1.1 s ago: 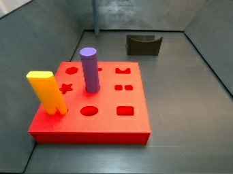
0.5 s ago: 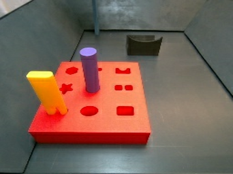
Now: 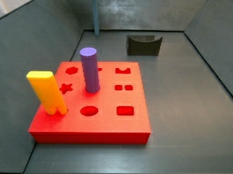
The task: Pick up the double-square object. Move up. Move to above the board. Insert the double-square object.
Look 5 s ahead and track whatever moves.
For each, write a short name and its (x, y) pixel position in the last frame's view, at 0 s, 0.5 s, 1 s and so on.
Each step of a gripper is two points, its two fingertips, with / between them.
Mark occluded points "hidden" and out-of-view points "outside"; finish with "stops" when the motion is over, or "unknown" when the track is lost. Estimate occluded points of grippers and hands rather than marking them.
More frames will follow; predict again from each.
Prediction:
blue double-square peg: (96, 16) (96, 16) (95, 16) (93, 16) (93, 16) (95, 15) (95, 9) (94, 4) (93, 1) (95, 0) (99, 1)
gripper: outside outside (104, 6)/(85, 4) (99, 7)/(90, 6) (99, 6)/(90, 6) (101, 6)/(92, 6) outside outside outside outside outside

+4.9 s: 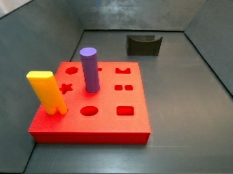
blue double-square peg: (98, 0) (100, 1) (105, 4) (110, 6) (115, 8) (119, 10) (121, 15) (126, 27) (130, 41) (130, 51) (127, 57)
gripper: outside outside outside outside outside outside outside (134, 4)/outside (137, 31)/(135, 23) (135, 43)/(134, 34) (131, 48)/(130, 38)

